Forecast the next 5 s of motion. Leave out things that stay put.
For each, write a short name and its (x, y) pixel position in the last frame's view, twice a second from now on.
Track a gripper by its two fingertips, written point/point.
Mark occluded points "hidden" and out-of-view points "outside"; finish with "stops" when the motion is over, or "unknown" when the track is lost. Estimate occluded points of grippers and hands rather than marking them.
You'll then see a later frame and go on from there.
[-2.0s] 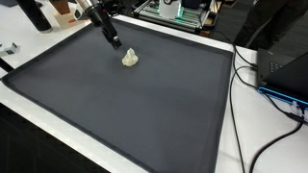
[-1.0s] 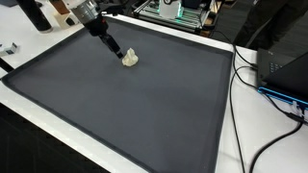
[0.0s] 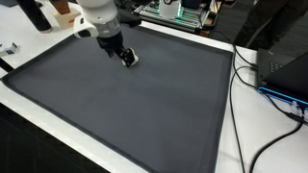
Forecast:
gripper: (112, 57)/(128, 66) (113, 59)/(133, 68) (116, 63)/(136, 72) (119, 62)/(139, 72) (119, 57)/(138, 69) (125, 51)/(142, 64) (129, 49)/(146, 61) (129, 47)/(146, 59) (130, 44)/(148, 55) (131, 43)/(151, 51) (128, 35)/(149, 40)

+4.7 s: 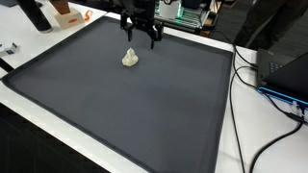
gripper: (131, 41)/(151, 48) (125, 31)/(146, 36) (119, 21)/(143, 24) (119, 20)/(142, 23) (119, 30)/(133, 37) (124, 36)/(130, 48) (133, 38)/(132, 52) (136, 43)/(135, 57) (134, 48)/(132, 62) (133, 54)/(132, 63) (132, 58)/(132, 60)

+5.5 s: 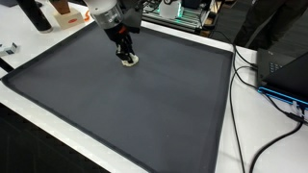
gripper: (132, 56)/(131, 62) (132, 51)/(130, 65) (130, 49)/(129, 63) (124, 37)/(127, 47) (119, 27)/(123, 29) (118, 30)/(119, 31) (123, 36)/(123, 37) (125, 40)/(124, 41) (124, 42)/(123, 44) (121, 45)/(117, 50) (121, 47)/(116, 57)

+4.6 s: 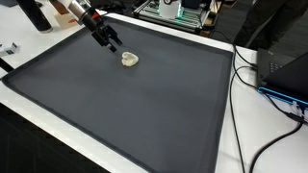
gripper: (121, 45)/(117, 51) (121, 47)/(116, 58) (119, 47)/(117, 61) (117, 46)/(119, 62) (117, 46)/(123, 64) (116, 46)/(124, 65) (120, 47)/(130, 66) (125, 46)/(135, 64) (125, 42)/(138, 60) (127, 41)/(141, 56) (129, 41)/(144, 54)

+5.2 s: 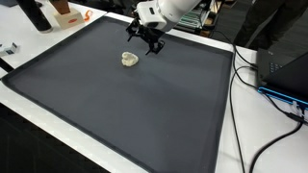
gripper: (129, 41)/(145, 53) (128, 42)/(146, 52) (128, 43)/(147, 50) (128, 42)/(147, 47) (123, 40)/(144, 44) (115, 33)/(138, 36) (109, 24)/(134, 27) (108, 22)/(134, 26) (116, 35)/(140, 37) (123, 48)/(143, 50) (123, 51)/(141, 55)

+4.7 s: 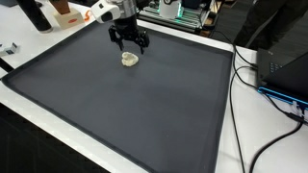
gripper: (123, 50)/(142, 53) (123, 53)/(141, 56) (126, 56)/(140, 58) (130, 58)/(134, 58) (131, 58)/(133, 58) (131, 58)/(132, 58) (127, 57)/(136, 58) (122, 54)/(140, 57) (121, 45)/(141, 48) (123, 22)/(146, 26) (123, 9)/(147, 14)

